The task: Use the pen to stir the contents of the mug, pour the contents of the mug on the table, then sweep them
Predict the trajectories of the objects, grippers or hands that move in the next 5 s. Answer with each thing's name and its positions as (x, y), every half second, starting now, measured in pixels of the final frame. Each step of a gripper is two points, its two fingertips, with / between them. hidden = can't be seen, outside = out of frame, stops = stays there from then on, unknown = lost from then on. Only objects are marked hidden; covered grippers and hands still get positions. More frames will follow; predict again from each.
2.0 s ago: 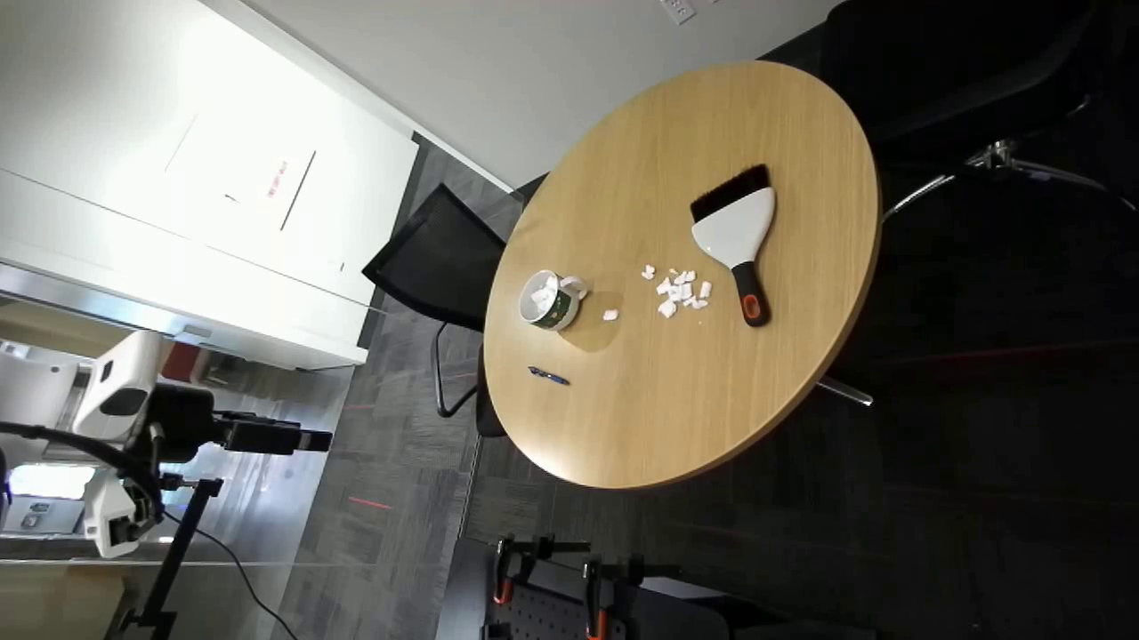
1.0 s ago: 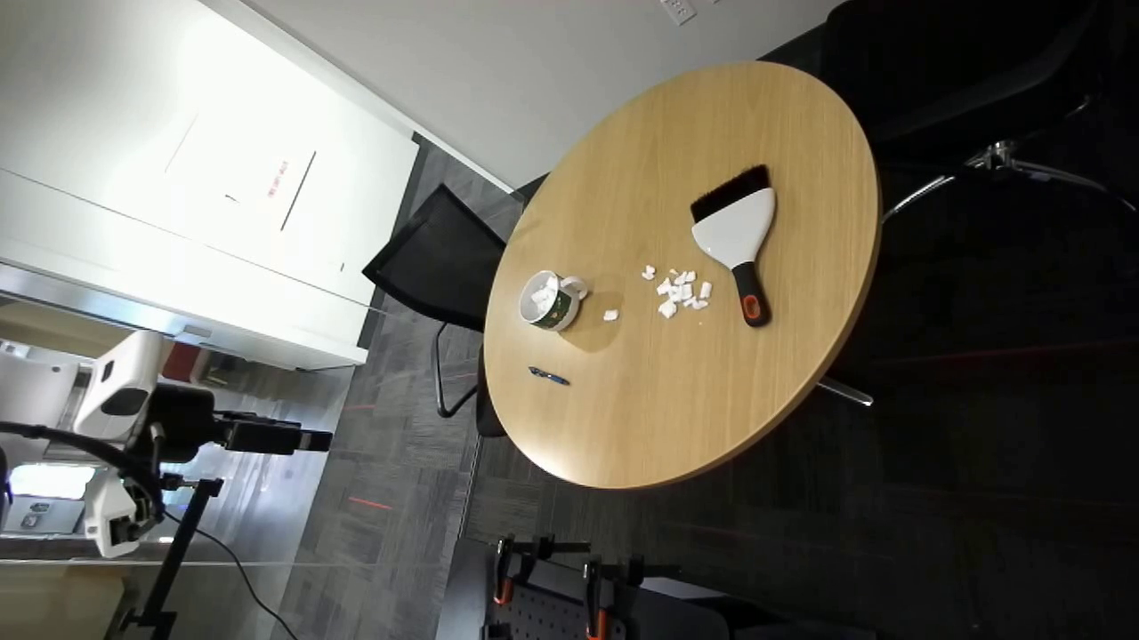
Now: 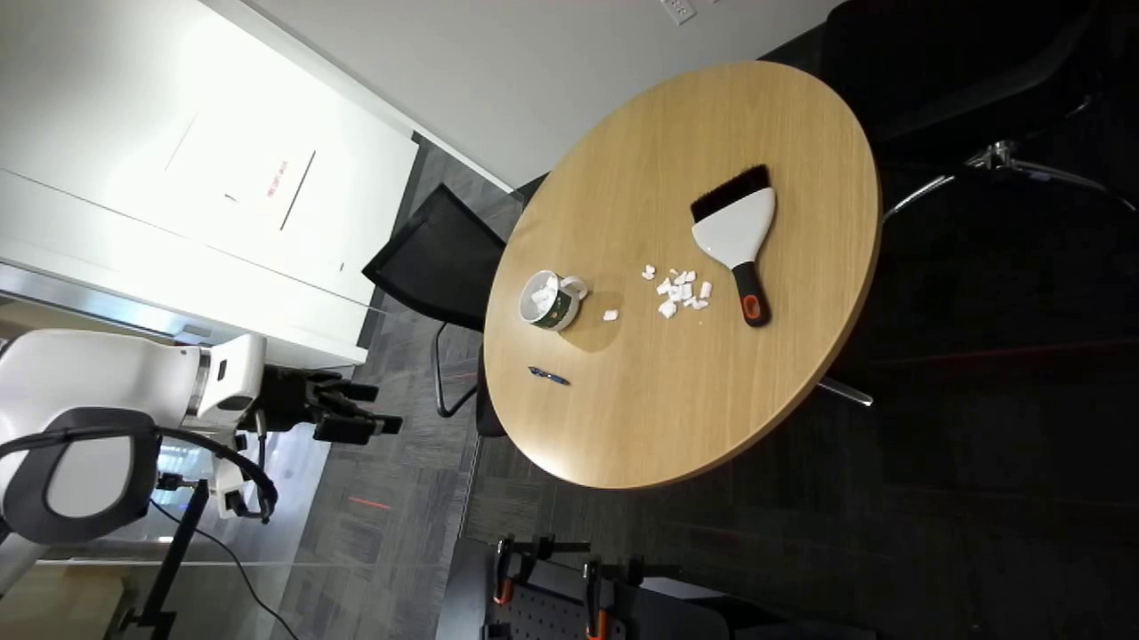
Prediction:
gripper: (399, 421)/(376, 393) (399, 419)/(376, 390) (418, 424)/(391, 400) (430, 432)/(403, 422) (443, 419)/(417, 423) (465, 375)/(439, 399) (467, 373)/(441, 403) (498, 365)/(478, 406) (510, 366)/(492, 409) (518, 352)/(503, 392) (529, 351)/(514, 389)

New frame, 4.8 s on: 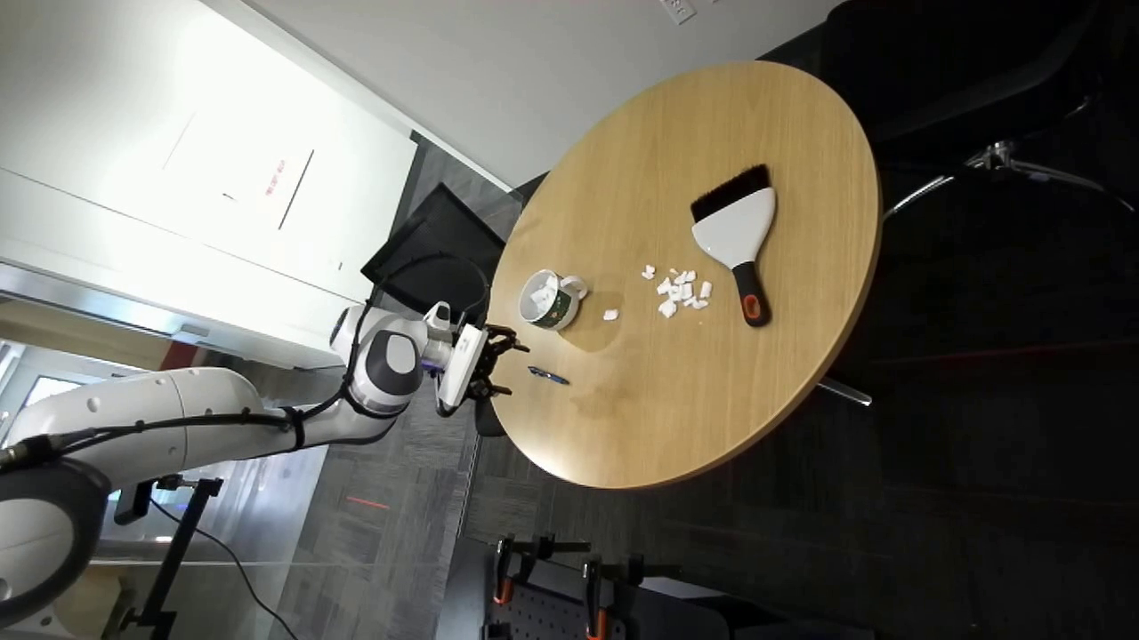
blue pen: (550, 375) (550, 375) (550, 375) (550, 375) (550, 375) (550, 376) (541, 372) (515, 354) (500, 356) (473, 334) (457, 293)
gripper: (526, 350)/(511, 389) (532, 354)/(517, 391) (537, 353)/(524, 390) (539, 353)/(526, 390) (539, 357)/(527, 392) (538, 369)/(533, 383) (536, 366)/(533, 372) (496, 334)/(494, 341) (486, 341)/(484, 347) (459, 313)/(456, 319) (440, 266)/(437, 271)

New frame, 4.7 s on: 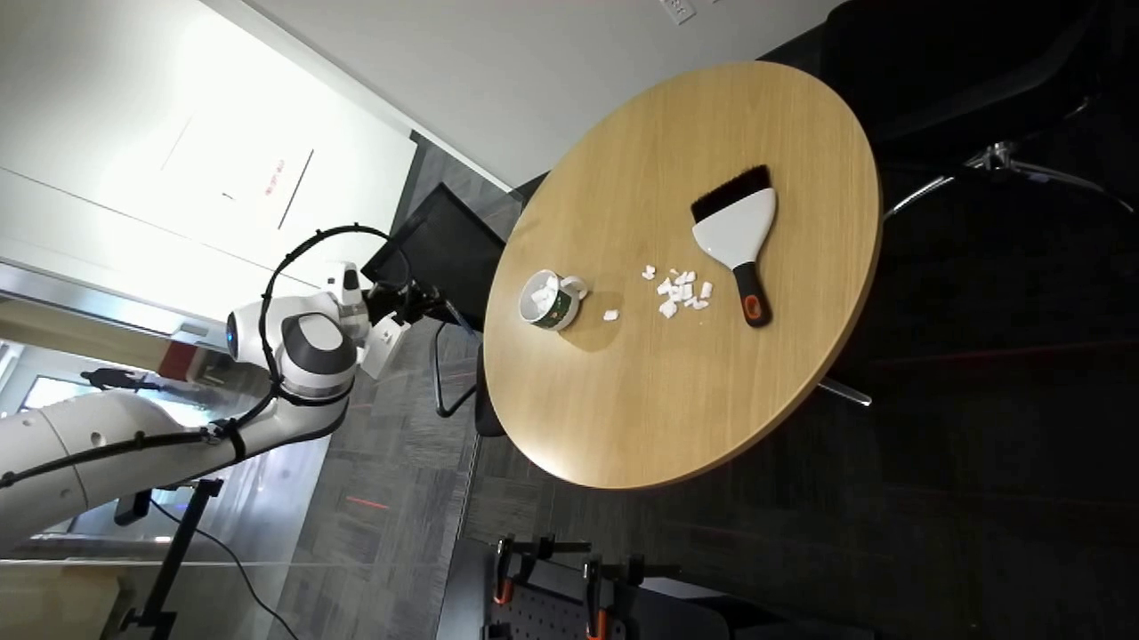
blue pen: (459, 318) (456, 273) (457, 269) (456, 271) (462, 276) (470, 274) (479, 273) (492, 283) (505, 292) (515, 292) (525, 293)
gripper: (444, 293)/(441, 298) (439, 241)/(436, 246) (440, 233)/(437, 237) (442, 245)/(439, 248) (447, 252)/(445, 254) (454, 253)/(451, 255) (461, 254)/(460, 253) (476, 271)/(475, 269) (487, 276)/(486, 274) (500, 282)/(498, 280) (513, 283)/(512, 281)

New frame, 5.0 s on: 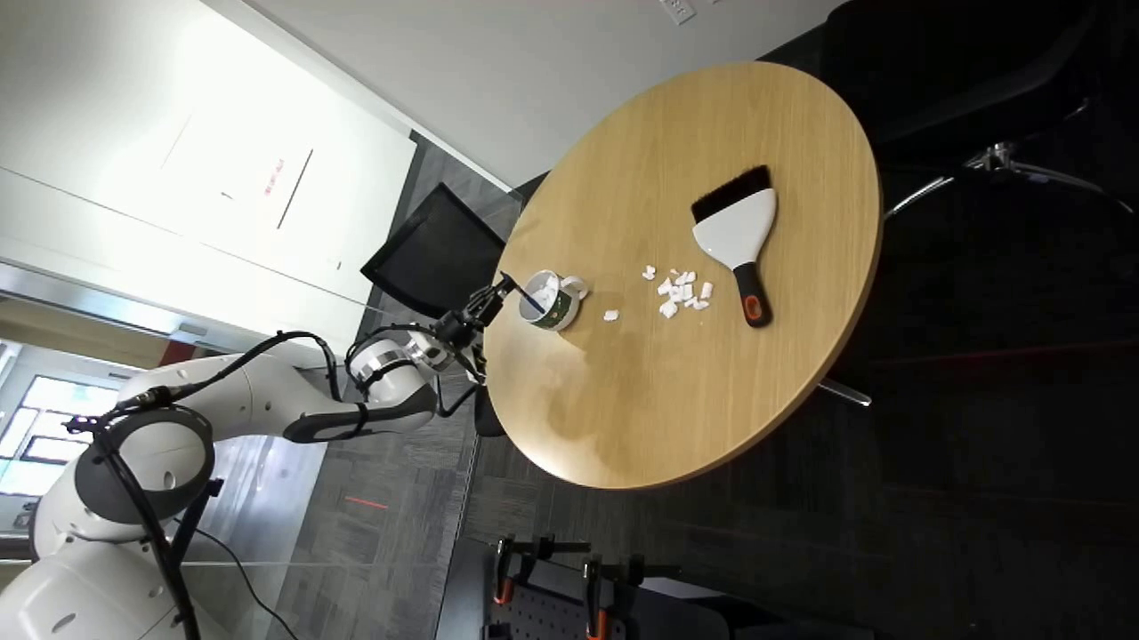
blue pen: (525, 293) (531, 288) (536, 281) (539, 273) (538, 267) (535, 268) (530, 273) (529, 279) stops
gripper: (513, 283)/(512, 281) (523, 279)/(522, 277) (525, 270)/(524, 267) (529, 263)/(528, 260) (529, 257)/(527, 255) (524, 256)/(522, 254) (520, 262)/(518, 261) (518, 268)/(517, 267) stops

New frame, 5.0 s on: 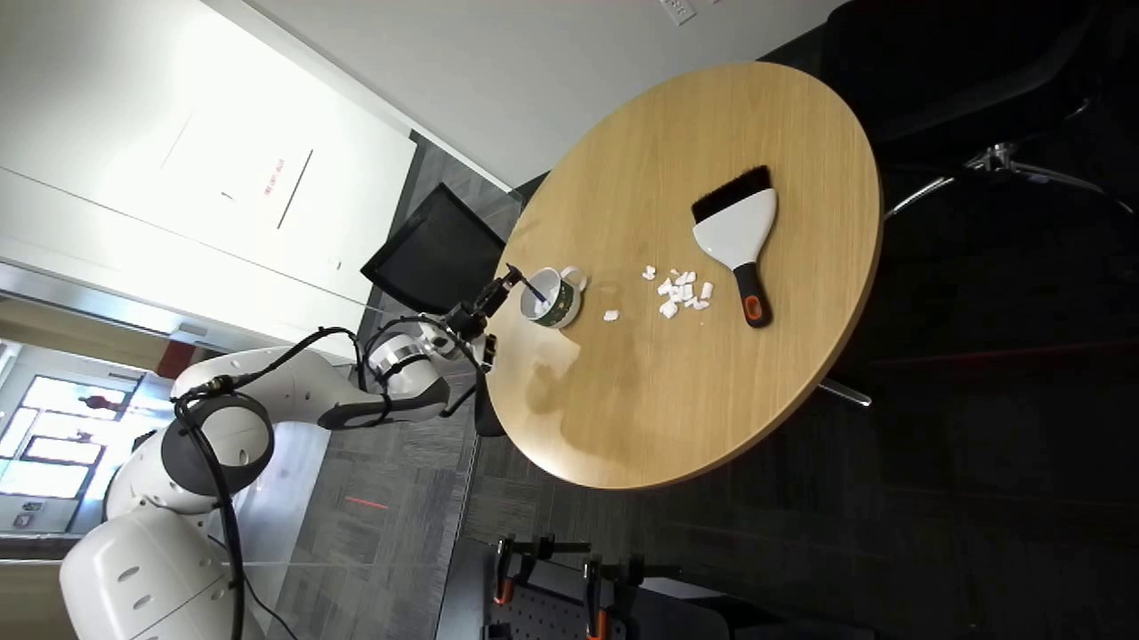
blue pen: (529, 284) (521, 280) (484, 267) (484, 285) (491, 306) (502, 317) (511, 325) stops
gripper: (519, 275)/(519, 273) (512, 270)/(512, 267) (470, 252)/(469, 250) (456, 258)/(455, 259) (486, 291)/(485, 293) (501, 307)/(499, 310) (501, 303)/(492, 312) (483, 280)/(471, 290) (494, 280)/(479, 282) (515, 300)/(496, 293) (517, 306)/(497, 298)

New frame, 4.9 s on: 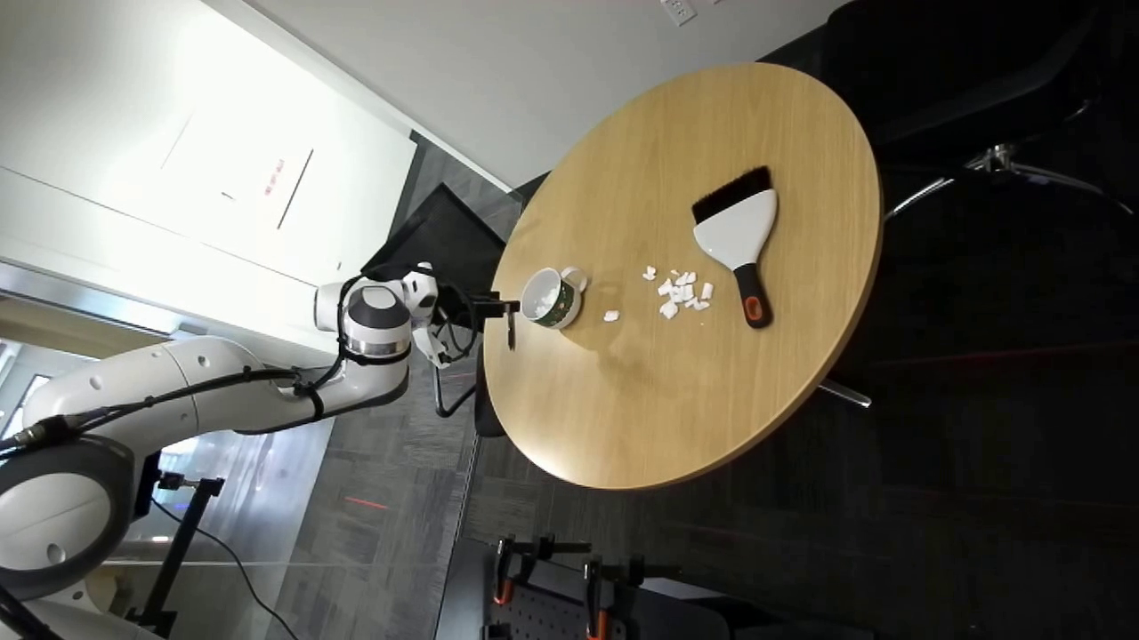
gripper: (516, 304)/(497, 296) (520, 314)/(496, 305) (532, 302)/(507, 291) (544, 309)/(521, 302) (545, 310)/(522, 304) (560, 303)/(536, 295) (570, 299)/(546, 291) (575, 297)/(551, 290) (579, 300)/(553, 294) (581, 303)/(562, 299) (574, 301)/(569, 300)

